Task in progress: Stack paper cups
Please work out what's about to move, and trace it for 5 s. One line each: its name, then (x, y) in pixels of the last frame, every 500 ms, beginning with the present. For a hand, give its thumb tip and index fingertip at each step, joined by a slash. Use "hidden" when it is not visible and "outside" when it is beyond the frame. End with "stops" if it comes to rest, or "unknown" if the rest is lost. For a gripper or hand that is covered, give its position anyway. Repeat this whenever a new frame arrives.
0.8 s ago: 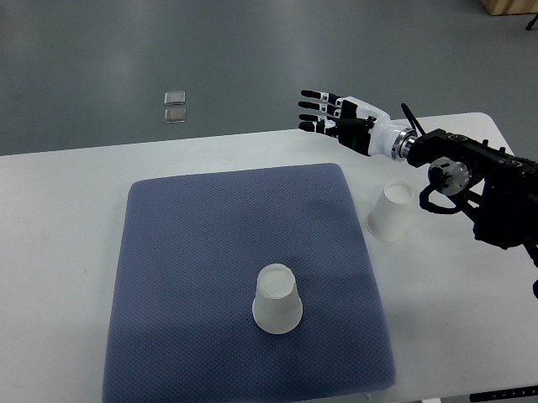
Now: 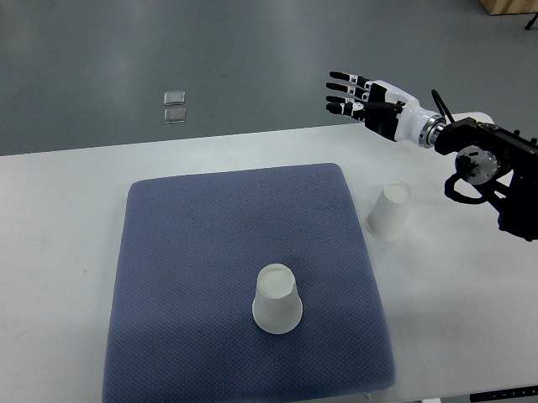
white paper cup: (390, 211) (390, 211) (390, 211) (390, 211) (390, 211) (390, 211) (390, 211) (386, 198) (370, 185) (341, 192) (313, 226)
white and black robot hand: (346, 108)/(330, 74) (376, 144)/(354, 102) (407, 181)/(377, 133) (416, 205)/(378, 160) (408, 217)/(370, 176) (401, 222)/(369, 192) (400, 220)/(371, 195) (398, 206)/(369, 184) (388, 193)/(352, 172) (365, 200)/(319, 181) (339, 230)/(289, 220)

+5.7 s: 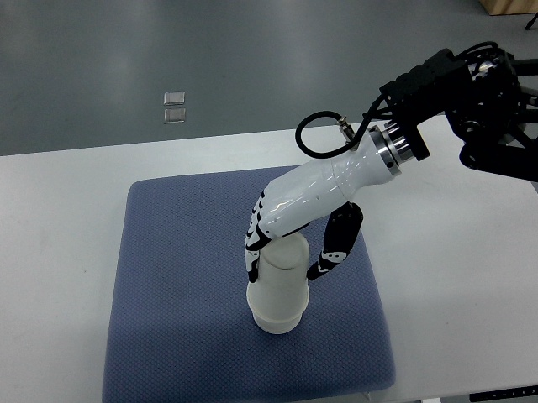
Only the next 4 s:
white paper cup: (279, 278) (268, 268) (267, 263) (274, 266) (277, 276) (277, 294) stops
white and black robot hand: (308, 277)/(253, 280) (296, 268)/(242, 269) (294, 264)/(241, 264) (299, 267)/(247, 266) (305, 270)/(246, 268) (312, 270)/(234, 262) (283, 227)/(206, 183) (286, 165)/(262, 113) (318, 144)/(300, 112)

